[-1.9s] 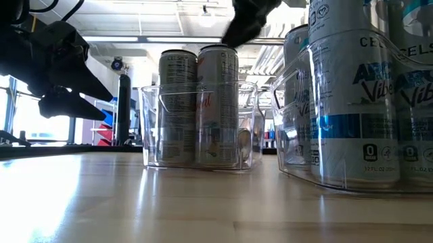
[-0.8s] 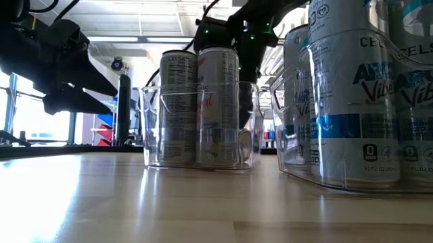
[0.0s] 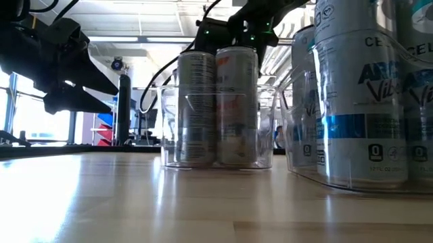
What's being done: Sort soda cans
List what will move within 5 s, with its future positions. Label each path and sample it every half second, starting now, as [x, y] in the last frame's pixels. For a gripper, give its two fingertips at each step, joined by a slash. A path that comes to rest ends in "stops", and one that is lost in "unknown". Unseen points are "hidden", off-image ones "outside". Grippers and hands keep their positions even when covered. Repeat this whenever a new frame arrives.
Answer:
clear plastic bin for silver cans: [218, 127] [240, 128] [240, 128] [240, 128] [227, 128] stops
silver Celsius can: [196, 108] [219, 109] [220, 109] [220, 109] [209, 109] stops
silver Celsius can: [237, 107] [268, 111] [266, 112] [266, 112] [254, 112] stops
silver and orange Celsius can: hidden [245, 142] [244, 142] [244, 142] [235, 140] stops
silver Celsius can: [188, 115] [210, 116] [229, 115] hidden hidden hidden hidden hidden hidden hidden hidden
clear plastic bin for blue-striped cans: [364, 115] [375, 115] stops
white and blue Arctic Vibe can: [360, 84] [378, 84] stops
white and blue Arctic Vibe can: [316, 99] [336, 99] stops
robot's left gripper: [111, 109]/[118, 92] [114, 104]/[120, 87] [131, 73]/[136, 56] [131, 74]/[135, 58] [130, 75]/[135, 59] [139, 70]/[146, 55] [149, 74]/[156, 63] stops
robot's right gripper: [226, 145]/[235, 144] [237, 120]/[243, 119] [237, 104]/[243, 105] [237, 113]/[245, 115] [229, 123]/[242, 126] [240, 92]/[244, 92] [246, 48]/[240, 61] [242, 51]/[241, 68] [240, 70]/[238, 86] [235, 51]/[232, 69] [234, 64]/[231, 84]

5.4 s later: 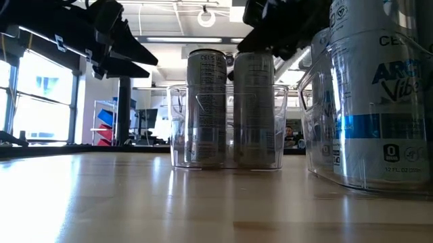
silver Celsius can: hidden hidden hidden hidden hidden hidden hidden [191, 115] [194, 116] [197, 116] [200, 117]
robot's left gripper: [151, 75]/[158, 63] [150, 75]/[158, 63] [150, 75]/[158, 63] [149, 77]/[157, 65] [149, 96]/[157, 88] [150, 111]/[160, 106] stops
robot's right gripper: [238, 50]/[229, 78] [217, 32]/[223, 50] [222, 103]/[235, 111] [221, 122]/[236, 129] [218, 126]/[234, 133] [233, 122]/[246, 126] [222, 142]/[237, 144] [227, 158]/[240, 156] [227, 148]/[237, 148] [230, 135]/[241, 136] [227, 122]/[239, 124]

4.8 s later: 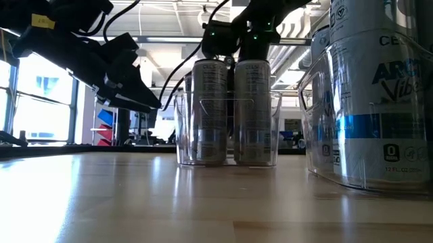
silver and orange Celsius can: [232, 144] [235, 119] [241, 90] [242, 57] [235, 30] [234, 15] [233, 18] [231, 33] [230, 38] stops
robot's left gripper: [151, 111]/[161, 107] [151, 111]/[161, 107] [151, 112]/[160, 107] [154, 101]/[163, 96] [182, 19]/[189, 6] [214, 6]/outside [240, 5]/outside [242, 20]/[246, 7] [237, 33]/[245, 25] [238, 37]/[245, 29] [238, 38]/[245, 30]
robot's right gripper: [229, 134]/[240, 135] [234, 113]/[245, 114] [241, 82]/[251, 82] [243, 62]/[251, 67] [236, 29]/[239, 38] [235, 15]/[237, 25] [235, 15]/[237, 25] [236, 37]/[240, 48] [240, 29]/[244, 37] [246, 22]/[251, 30] [258, 0]/[259, 12]

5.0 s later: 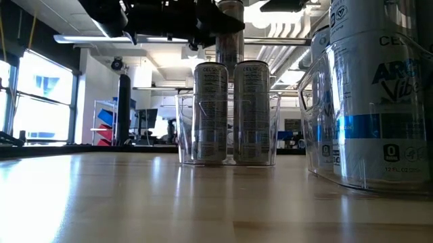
silver and orange Celsius can: [230, 39] [230, 39] [230, 39] [230, 39] [231, 39] [239, 36] [250, 34] [250, 76] [247, 104] [246, 115] [245, 116]
robot's left gripper: [238, 38]/[245, 30] [237, 37]/[245, 30] [238, 37]/[245, 29] [237, 37]/[245, 29] [238, 35]/[245, 27] [238, 35]/[245, 27] [225, 27]/[233, 16] [175, 40]/[180, 26] [162, 34]/[159, 13] [158, 34]/[155, 14] [152, 65]/[140, 46]
robot's right gripper: [258, 0]/[259, 12] [254, 5]/[257, 20] [227, 2]/[230, 18] [223, 2]/[224, 13] [222, 8]/[223, 21] [221, 5]/[222, 16] outside/[243, 8] [242, 40]/[246, 51] [233, 73]/[237, 83] [231, 78]/[235, 89] [240, 42]/[243, 56]

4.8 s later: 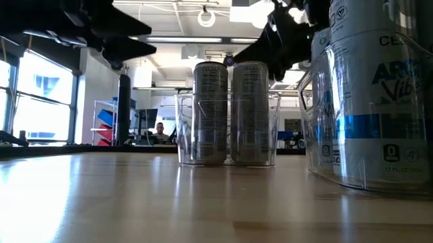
clear plastic bin for silver cans: [227, 130] [227, 130] [227, 130] [227, 130] [217, 132] [200, 133] [183, 134] [172, 134] stops
silver Celsius can: [210, 113] [210, 113] [211, 113] [213, 113] [206, 115] [191, 118] [175, 120] [164, 122] stops
silver Celsius can: [250, 113] [250, 113] [250, 113] [250, 113] [238, 116] [220, 119] [202, 121] [189, 122] stops
silver and orange Celsius can: [245, 116] hidden hidden hidden hidden hidden hidden [201, 126] stops
silver Celsius can: hidden hidden hidden hidden [189, 120] [179, 121] [167, 123] hidden hidden hidden hidden
robot's left gripper: [157, 49]/[153, 31] [161, 55]/[144, 41] [191, 90]/[181, 86] [192, 108]/[187, 106] [185, 111]/[185, 111] [166, 116]/[166, 116] [153, 117]/[152, 117] [146, 121]/[140, 122] [147, 104]/[143, 104] [130, 109]/[130, 109] [124, 139]/[127, 139]
robot's right gripper: [233, 61]/[237, 74] [246, 28]/[249, 44] [247, 16]/[248, 34] [247, 16]/[249, 35] [248, 19]/[249, 37] [249, 23]/[250, 41] [249, 25]/[250, 42] [249, 26]/[250, 43] [249, 26]/[250, 44] [234, 72]/[240, 87] [214, 136]/[222, 136]

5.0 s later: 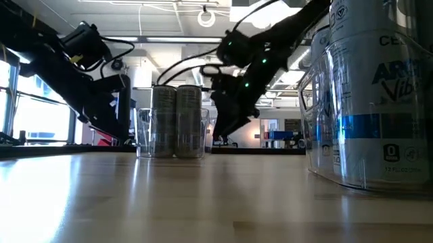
white and blue Arctic Vibe can: [378, 84] [378, 84] [378, 84] [378, 84] [378, 84] [372, 86] [368, 88] [368, 88] [382, 86] [403, 82] hidden
white and blue Arctic Vibe can: [336, 99] [336, 99] [336, 99] [336, 99] [336, 99] [333, 99] [332, 99] [331, 99] [329, 99] [342, 100] [364, 100]
robot's left gripper: [124, 139]/[127, 139] [133, 134]/[136, 134] [122, 140]/[125, 141] [121, 135]/[123, 133] [116, 116]/[115, 110] [121, 107]/[119, 101] [123, 103]/[121, 97] stops
robot's right gripper: [214, 136]/[222, 136] [205, 139]/[211, 138] [221, 114]/[226, 112] [283, 40]/[286, 41] [432, 1]/[431, 15] outside outside outside outside outside [361, 115]/[361, 115]

